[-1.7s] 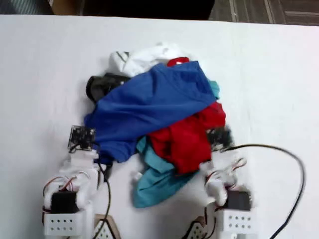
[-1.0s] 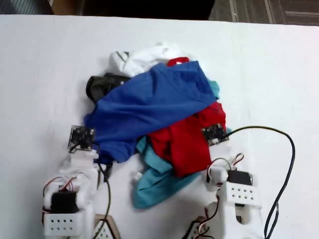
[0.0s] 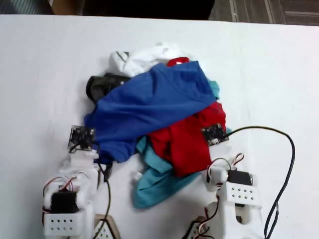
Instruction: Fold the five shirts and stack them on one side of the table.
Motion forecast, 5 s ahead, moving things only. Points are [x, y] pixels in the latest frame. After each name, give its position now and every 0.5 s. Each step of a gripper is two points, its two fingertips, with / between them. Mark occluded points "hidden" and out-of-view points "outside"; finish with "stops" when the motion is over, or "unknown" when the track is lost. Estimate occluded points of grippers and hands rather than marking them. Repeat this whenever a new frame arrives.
blue shirt: [147, 106] [144, 104] [141, 101] [139, 104] [138, 109] [140, 110] [141, 111] [141, 110] [141, 109] [100, 120] [58, 130]
red shirt: [179, 123] [179, 123] [179, 123] [179, 123] [179, 123] [179, 123] [179, 123] [179, 123] [179, 123] [172, 121] [165, 118]
black printed shirt: [119, 110] [119, 110] [119, 110] [119, 110] [119, 110] [119, 110] [119, 110] [119, 110] [119, 110] [114, 109] [109, 109]
teal shirt: [177, 143] [177, 143] [177, 143] [177, 143] [177, 143] [177, 143] [177, 143] [177, 143] [177, 143] [174, 141] [171, 139]
left gripper: [109, 163]/[82, 162] [92, 138]/[62, 137] [75, 112]/[41, 112] [76, 102]/[41, 101] [89, 102]/[56, 97] [105, 97]/[76, 89] [125, 101]/[97, 87] [145, 103]/[120, 89] [164, 105]/[145, 91] outside outside
right gripper: [211, 162]/[220, 159] [215, 146]/[224, 145] [219, 130]/[229, 130] [219, 126]/[229, 126] [217, 130]/[227, 129] [217, 130]/[227, 129] [217, 130]/[227, 129] [228, 138]/[238, 137] [242, 147]/[252, 146] stops

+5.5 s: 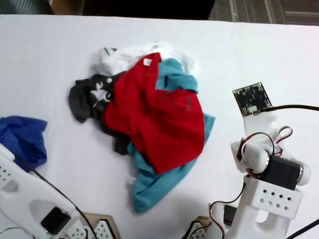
red shirt: [158, 116] [158, 116] [161, 117] [142, 116] [117, 115] [82, 120] [48, 126] [27, 129] [26, 129] [26, 133] [26, 133]
black printed shirt: [104, 108] [104, 108] [105, 109] [89, 108] [67, 107] [45, 103] [22, 99] [9, 97] stops
teal shirt: [168, 136] [168, 136] [168, 136] [153, 135] [134, 133] [113, 132] [91, 130] [79, 129] stops
white shirt: [147, 67] [147, 67] [147, 67] [140, 67] [131, 67] [108, 69] [84, 71] [70, 73] stops
left gripper: outside [55, 86]/[24, 91] [118, 98]/[96, 93] [108, 99]/[94, 95] [76, 97]/[69, 97] outside outside outside [15, 102]/[2, 111] outside outside
right gripper: [242, 147]/[252, 146] [241, 148]/[251, 147] [239, 149]/[249, 148] [239, 149]/[249, 148] [239, 149]/[249, 148] [230, 148]/[242, 145] [221, 147]/[234, 142] [191, 143]/[207, 134] [134, 134]/[152, 119] [94, 130]/[111, 111] [96, 131]/[109, 116]

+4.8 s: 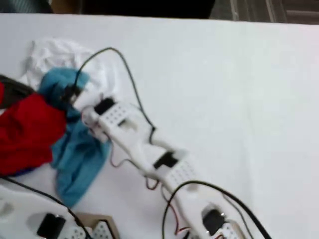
teal shirt: [78, 130] [78, 131] [86, 131] [86, 131] [86, 131] [86, 131] [97, 122] [115, 107] [161, 95] [188, 99] [215, 103]
left gripper: outside outside outside outside outside outside outside outside [22, 80]/[5, 91] [43, 83]/[30, 88] [64, 85]/[56, 84]
right gripper: [93, 133]/[110, 114] [101, 126]/[107, 119] [185, 82]/[192, 80] [128, 104]/[146, 90] [79, 143]/[95, 122] [79, 145]/[88, 134] [104, 126]/[110, 121] [143, 95]/[149, 91] [210, 74]/[218, 73] [240, 81]/[253, 83] [269, 88]/[287, 93]

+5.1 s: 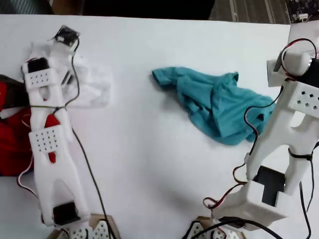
red shirt: [27, 136] [21, 144] [10, 162] [10, 162] [10, 162] [10, 162] [12, 165] stops
teal shirt: [221, 104] [221, 104] [221, 104] [221, 104] [221, 104] [219, 104] [196, 110] [165, 119] [165, 121] [165, 118] [167, 115]
white shirt: [67, 77] [21, 98] [1, 119] hidden hidden hidden hidden hidden hidden hidden hidden
left gripper: [69, 86]/[61, 84] [24, 102]/[16, 104] outside outside outside [65, 110]/[34, 108] [63, 131]/[34, 130] [55, 137]/[25, 137] [55, 137]/[25, 137] [46, 134]/[16, 136] [44, 135]/[15, 137]
right gripper: [275, 90]/[294, 95] [261, 86]/[280, 89] [238, 84]/[259, 84] [218, 87]/[234, 85] [197, 90]/[209, 87] [178, 89]/[186, 86] [178, 85]/[185, 82] [183, 87]/[190, 84] [195, 96]/[204, 93] [168, 127]/[186, 117] [171, 125]/[186, 115]

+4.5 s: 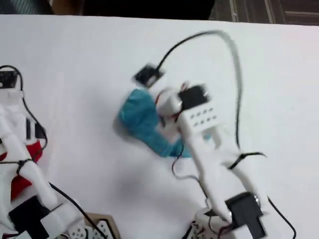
teal shirt: [165, 118] [167, 115] [168, 112] [169, 109] [170, 108] [170, 108] [170, 109] [170, 111] stops
right gripper: [168, 127]/[186, 117] [171, 125]/[186, 115] [173, 122]/[186, 114] [174, 119]/[186, 111] [173, 109]/[182, 103] [173, 101]/[181, 96] [172, 97]/[181, 92] [165, 102]/[178, 94] [164, 110]/[178, 100] [167, 120]/[181, 108] [170, 129]/[183, 117]

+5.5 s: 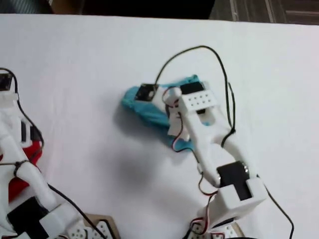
right gripper: [177, 124]/[185, 117] [176, 111]/[188, 101] [170, 126]/[182, 114] [172, 128]/[182, 117] [177, 122]/[186, 114] [173, 118]/[184, 109] [170, 116]/[182, 105] [168, 123]/[179, 112] [174, 117]/[182, 111] [172, 110]/[182, 103] [176, 103]/[189, 95]

